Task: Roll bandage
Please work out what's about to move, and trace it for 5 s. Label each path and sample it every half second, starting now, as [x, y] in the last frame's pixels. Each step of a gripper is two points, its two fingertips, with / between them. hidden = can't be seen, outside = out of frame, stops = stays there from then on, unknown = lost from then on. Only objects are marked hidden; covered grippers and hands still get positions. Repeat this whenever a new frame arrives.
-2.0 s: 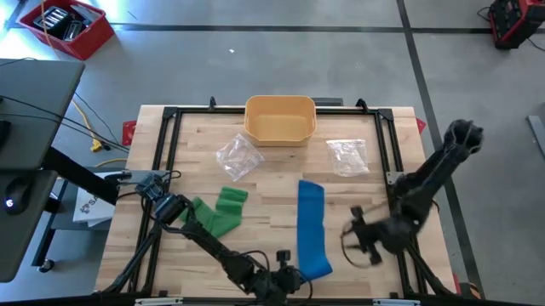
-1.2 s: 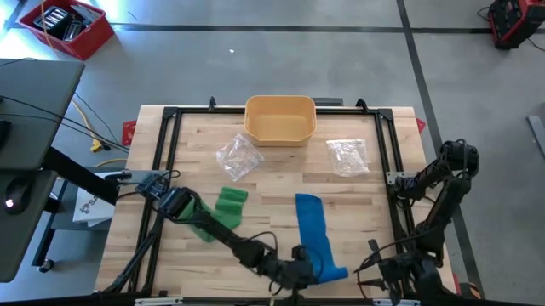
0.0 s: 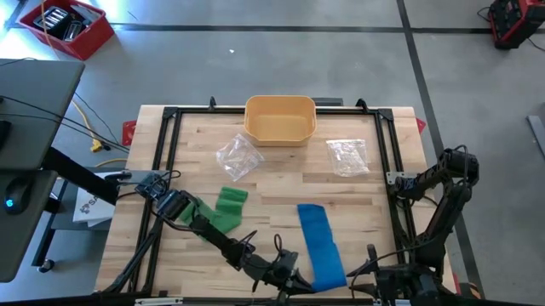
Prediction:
blue elastic bandage: [322, 248] [321, 249] [321, 249] [319, 249] [320, 242] [323, 239] [326, 249] [329, 260] [329, 270] [327, 265] [326, 262]
robot's left gripper: [315, 292]/[315, 292] [315, 292]/[315, 292] [315, 291]/[315, 291] [315, 292]/[315, 292] [313, 280]/[312, 288] [319, 276]/[319, 281] [322, 283]/[322, 286] [313, 286]/[313, 289] [322, 289]/[322, 299] [329, 287]/[329, 297] [328, 279]/[330, 287]
robot's right gripper: [349, 287]/[346, 277] [345, 290]/[342, 280] [345, 290]/[342, 280] [338, 281]/[338, 280] [344, 261]/[344, 261] [360, 260]/[360, 260] [363, 287]/[363, 287] [358, 275]/[358, 275] [361, 279]/[361, 279] [357, 271]/[357, 271] [355, 265]/[355, 265]

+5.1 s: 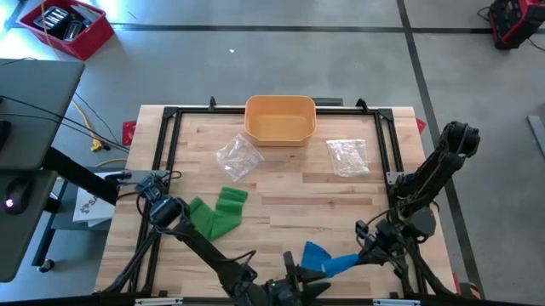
blue elastic bandage: [326, 261] [330, 258] [330, 257] [331, 256] [333, 258] [329, 258] [329, 264] [333, 278] [324, 276] [322, 278] [319, 280]
robot's left gripper: [329, 276]/[331, 284] [323, 262]/[326, 268] [328, 258]/[330, 263] [326, 250]/[328, 255] [333, 256]/[335, 261] [327, 264]/[327, 265] [324, 277]/[325, 277] [315, 282]/[315, 282] [305, 277]/[305, 278] stops
robot's right gripper: [353, 263]/[353, 263] [356, 258]/[356, 258] [355, 258]/[355, 258] [355, 258]/[355, 258] [359, 262]/[359, 262] [352, 256]/[349, 248] [361, 269]/[358, 257] [365, 295]/[364, 283] [343, 286]/[343, 274] [335, 285]/[335, 273] [329, 282]/[328, 276]

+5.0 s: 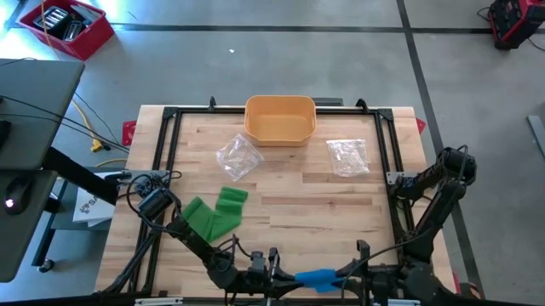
blue elastic bandage: [319, 280] [324, 274] [340, 256] [340, 253] [341, 252] [340, 250] [339, 248] [343, 250] [325, 250] [312, 250] [308, 251]
robot's left gripper: [304, 280]/[304, 281] [303, 274]/[303, 286] [321, 260]/[324, 272] [330, 259]/[331, 268] [335, 251]/[336, 260] [335, 239]/[338, 248] [336, 248]/[336, 248] [338, 247]/[339, 248] [315, 243]/[315, 244] [288, 247]/[288, 248] [287, 247]/[287, 248]
robot's right gripper: [329, 282]/[328, 276] [337, 270]/[337, 269] [361, 249]/[361, 249] [363, 250]/[363, 250] [361, 247]/[361, 247] [360, 245]/[360, 245] [357, 245]/[354, 238] [368, 262]/[364, 247] [367, 268]/[364, 254] [340, 271]/[337, 256] [321, 260]/[320, 246]

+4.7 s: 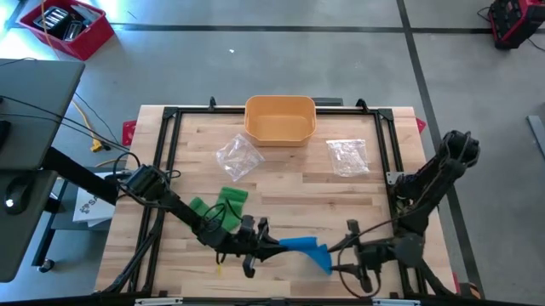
blue elastic bandage: [308, 251] [308, 250] [308, 250] [313, 247] [325, 238] [333, 235] [335, 235] [338, 234] [340, 231] [339, 227] [337, 226]
robot's left gripper: [287, 247]/[287, 248] [287, 247]/[287, 248] [288, 246]/[287, 246] [287, 241]/[285, 246] [298, 245]/[300, 258] [314, 240]/[317, 249] [319, 230]/[323, 243] [327, 228]/[332, 243] [330, 222]/[334, 237] [331, 233]/[332, 234] [328, 224]/[332, 235]
robot's right gripper: [329, 269]/[326, 254] [320, 256]/[319, 242] [313, 252]/[312, 239] [311, 244]/[311, 243] [339, 234]/[339, 234] [349, 233]/[349, 233] [349, 233]/[349, 233] [349, 234]/[349, 234] [351, 238]/[347, 229] [348, 234]/[344, 221] [349, 236]/[345, 223]

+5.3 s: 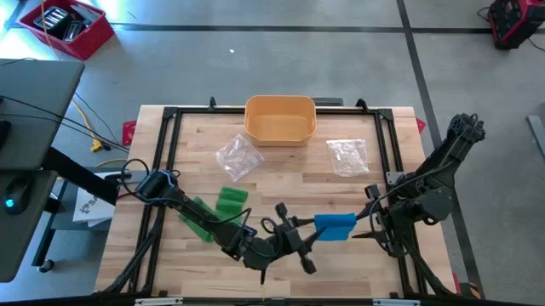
blue elastic bandage: [335, 226] [335, 226] [335, 225] [331, 224] [327, 223] [326, 226] [325, 230] [325, 235] [325, 235] [329, 240] [329, 245]
robot's left gripper: [323, 215]/[328, 223] [325, 223]/[326, 224] [325, 220]/[329, 229] [325, 226]/[326, 227] [319, 227]/[319, 228] [317, 235]/[317, 236] [317, 237]/[318, 238] [318, 239]/[318, 239] [314, 240]/[318, 250] [320, 264]/[322, 281] [315, 267]/[316, 282]
robot's right gripper: [349, 237]/[345, 224] [349, 236]/[344, 223] [349, 236]/[345, 224] [351, 235]/[347, 223] [357, 243]/[352, 231] [333, 239]/[332, 228] [339, 235]/[337, 226] [324, 243]/[323, 239] [326, 230]/[326, 230] [330, 208]/[330, 208] [334, 213]/[334, 213]

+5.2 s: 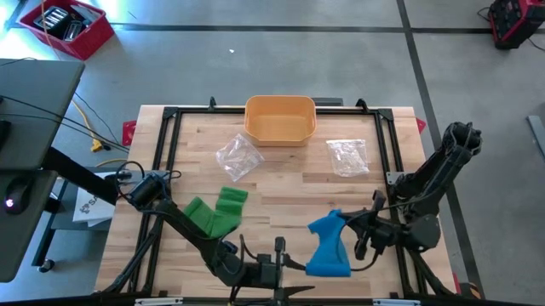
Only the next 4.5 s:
blue elastic bandage: [329, 247] [329, 242] [331, 244] [334, 248] [336, 253] [337, 260] [336, 260] [333, 258] [329, 253] [323, 241]
robot's left gripper: [315, 272]/[315, 287] [315, 273]/[315, 288] [324, 258]/[325, 271] [327, 247]/[329, 258] [329, 250]/[331, 262] [328, 246]/[330, 258] [324, 240]/[326, 246] [316, 239]/[317, 239] [313, 240]/[313, 241] [313, 245]/[313, 246]
robot's right gripper: [336, 216]/[336, 216] [340, 215]/[340, 215] [341, 224]/[341, 224] [348, 251]/[348, 251] [337, 251]/[337, 251] [352, 280]/[352, 280] [342, 280]/[339, 277] [344, 282]/[339, 274] [358, 299]/[350, 288] [360, 296]/[351, 279]

